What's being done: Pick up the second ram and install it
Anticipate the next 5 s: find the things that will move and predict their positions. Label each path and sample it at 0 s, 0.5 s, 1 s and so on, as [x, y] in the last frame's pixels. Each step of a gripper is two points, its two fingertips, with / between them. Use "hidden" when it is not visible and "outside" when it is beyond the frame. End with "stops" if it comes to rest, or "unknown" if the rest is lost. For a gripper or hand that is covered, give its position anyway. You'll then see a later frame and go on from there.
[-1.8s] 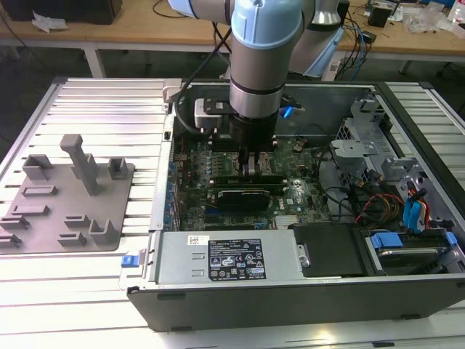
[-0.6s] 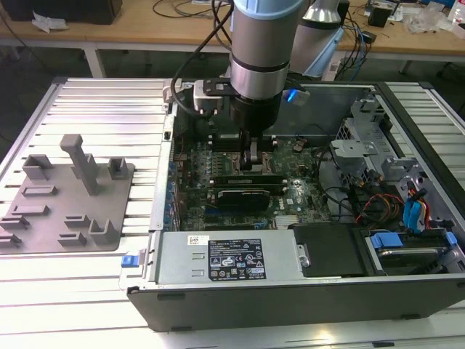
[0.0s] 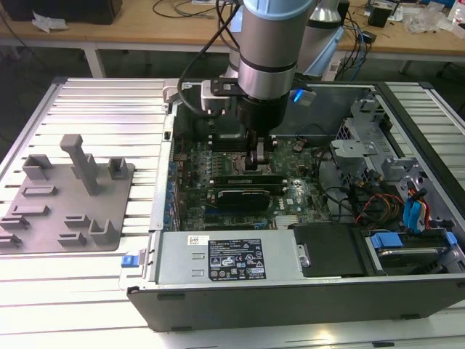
gripper: [247, 178]/[247, 178] [248, 178]/[248, 178] [248, 178]/[248, 178] [249, 178]/[249, 178] [255, 178]/[255, 178] [265, 178]/[265, 178] [274, 178]/[274, 178] [277, 180]/[277, 180] [276, 181]/[276, 181] stops

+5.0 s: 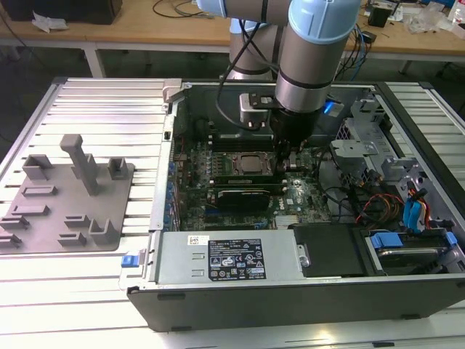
gripper: [275, 184]/[275, 184] [275, 185]/[275, 185] [275, 185]/[275, 185] [276, 180]/[276, 180] [267, 180]/[267, 180] [253, 181]/[253, 181] [239, 181]/[239, 181] [235, 182]/[235, 182] [233, 184]/[233, 184] stops

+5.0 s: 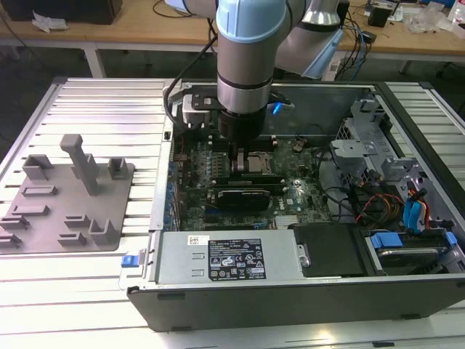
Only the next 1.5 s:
gripper: [232, 186]/[232, 186] [232, 185]/[232, 185] [233, 175]/[233, 175] [236, 175]/[236, 175]

